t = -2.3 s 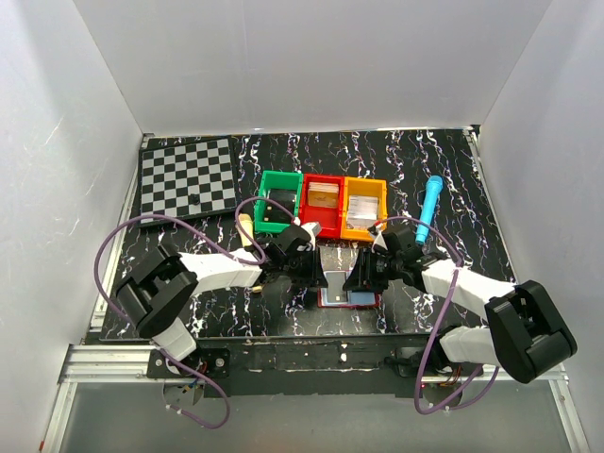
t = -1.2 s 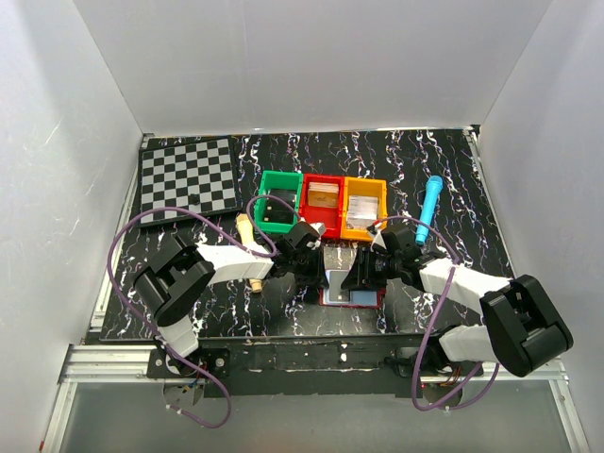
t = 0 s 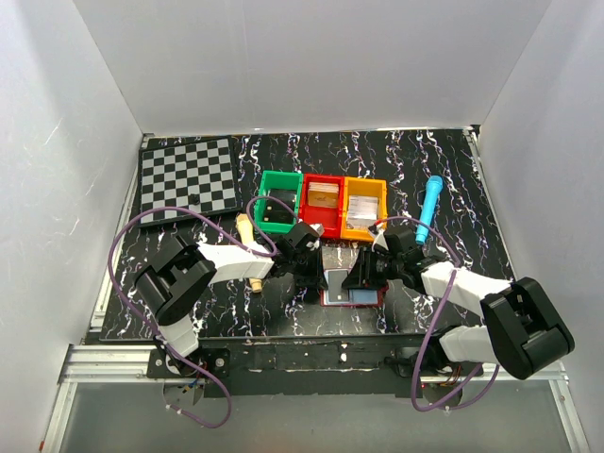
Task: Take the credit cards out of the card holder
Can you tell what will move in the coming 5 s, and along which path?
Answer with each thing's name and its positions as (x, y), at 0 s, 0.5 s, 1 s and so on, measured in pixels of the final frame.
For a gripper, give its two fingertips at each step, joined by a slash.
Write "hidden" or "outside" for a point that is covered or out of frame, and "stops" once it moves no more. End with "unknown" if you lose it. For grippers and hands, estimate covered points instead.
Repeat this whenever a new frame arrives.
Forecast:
robot's right gripper: (343, 283)/(349, 285) (341, 283)/(349, 285) (343, 283)/(352, 286) (344, 283)/(351, 285) (348, 285)/(350, 285) (349, 283)/(349, 283) stops

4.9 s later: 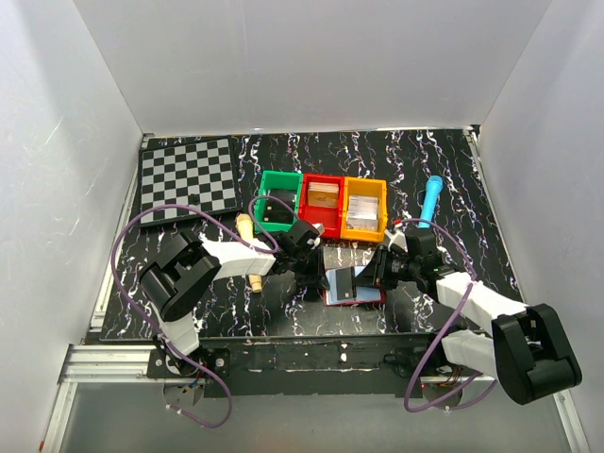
robot's right gripper: (354, 280)/(357, 282) (349, 280)/(355, 283) (352, 282)/(360, 286) (350, 283)/(357, 287) (350, 285)/(358, 288) (348, 283)/(354, 287) (342, 279)/(347, 282) (341, 283)/(346, 286) (342, 283)/(347, 286) (344, 283)/(349, 285) (348, 283)/(353, 285)

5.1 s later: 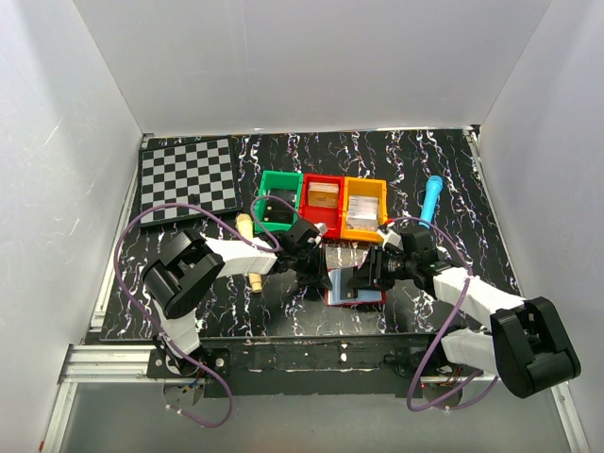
red card holder: (357, 286) (357, 286) (357, 286) (357, 287) (357, 287) (357, 287) (353, 287) (348, 286) (344, 286) stops
black credit card: (350, 283) (352, 283) (354, 283) (355, 283) (356, 283) (357, 283) (351, 286) (344, 290) (338, 293) (332, 297) (329, 289)
robot's left gripper: (331, 287)/(331, 287) (331, 287)/(331, 287) (331, 287)/(331, 287) (331, 287)/(331, 287) (331, 287)/(331, 287) (331, 287)/(331, 287) (330, 287)/(330, 287) (318, 281)/(337, 281) (310, 239)/(330, 250) (314, 263)/(319, 282) (322, 283)/(322, 290)
robot's right gripper: (348, 283)/(353, 285) (351, 284)/(356, 286) (354, 283)/(357, 284) (356, 284)/(358, 285) (359, 284)/(359, 284) (359, 284)/(360, 285) (364, 284)/(364, 284) (380, 264)/(380, 264) (358, 273)/(358, 273) (339, 298)/(339, 298) (337, 298)/(337, 298)

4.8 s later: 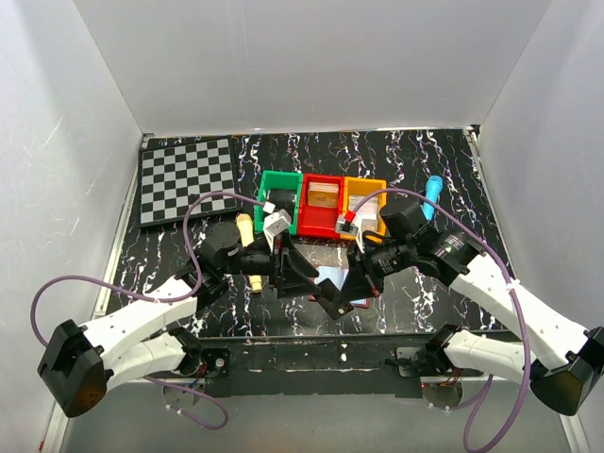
black credit card: (332, 298) (326, 278) (319, 258) (316, 249) (317, 248) (318, 249) (321, 258) (324, 271) (322, 276) (314, 264) (305, 252)
robot's left gripper: (319, 274)/(320, 288) (324, 292)/(324, 292) (309, 255)/(309, 255) (305, 243)/(305, 243) (305, 243)/(305, 243) (306, 241)/(306, 244) (291, 205)/(296, 226) (323, 254)/(325, 272) (323, 264)/(324, 274) stops
robot's right gripper: (338, 299)/(338, 299) (336, 298)/(336, 297) (343, 280)/(352, 266) (333, 262)/(340, 253) (329, 255)/(332, 249) (325, 252)/(325, 252) (338, 270)/(338, 270) (338, 281)/(338, 281) stops

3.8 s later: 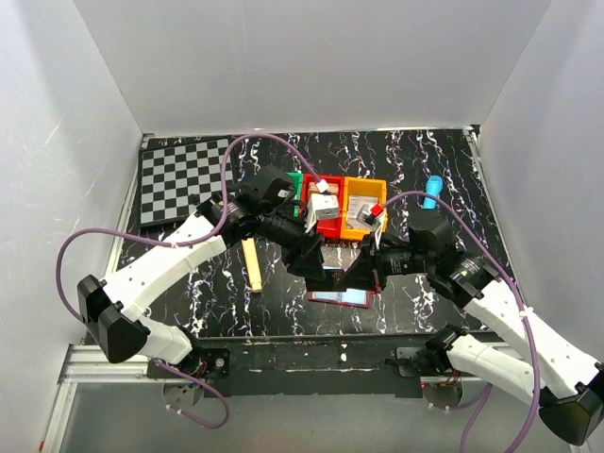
black credit card: (326, 280) (317, 268) (308, 256) (299, 245) (290, 233) (280, 218) (273, 196) (277, 202) (278, 208) stops
robot's left gripper: (323, 263)/(324, 276) (324, 265)/(325, 271) (325, 266)/(326, 272) (326, 271)/(326, 271) (295, 231)/(295, 231) (280, 214)/(280, 214) (274, 195)/(274, 195) (277, 202)/(277, 202) (280, 208)/(280, 208) (281, 219)/(281, 219) (281, 223)/(281, 223)
robot's right gripper: (337, 282)/(337, 282) (337, 282)/(337, 282) (336, 282)/(336, 282) (334, 287)/(339, 275) (355, 272)/(373, 254) (357, 268)/(378, 255) (352, 270)/(373, 258) (348, 272)/(368, 261) stops

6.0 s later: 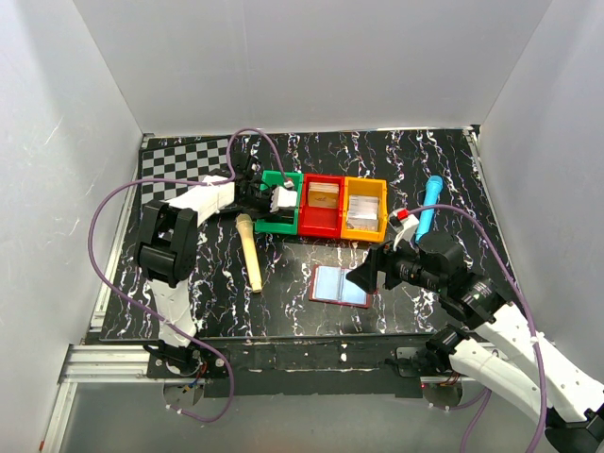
robot's left gripper: (281, 218)/(281, 218) (280, 216)/(280, 216) (279, 213)/(279, 215) (278, 213)/(278, 217) (277, 208)/(277, 214) (276, 203)/(277, 212) (274, 165)/(283, 197) (273, 216)/(299, 224) (287, 257)/(311, 254) (299, 268)/(320, 266) (308, 270)/(326, 268)
robot's right gripper: (348, 274)/(369, 263) (347, 275)/(369, 264) (347, 275)/(369, 264) (347, 275)/(369, 264) (347, 275)/(368, 264) (347, 275)/(368, 264) (348, 271)/(374, 263) (364, 278)/(391, 279) (375, 292)/(388, 293) (376, 289)/(383, 290) (376, 284)/(376, 284)

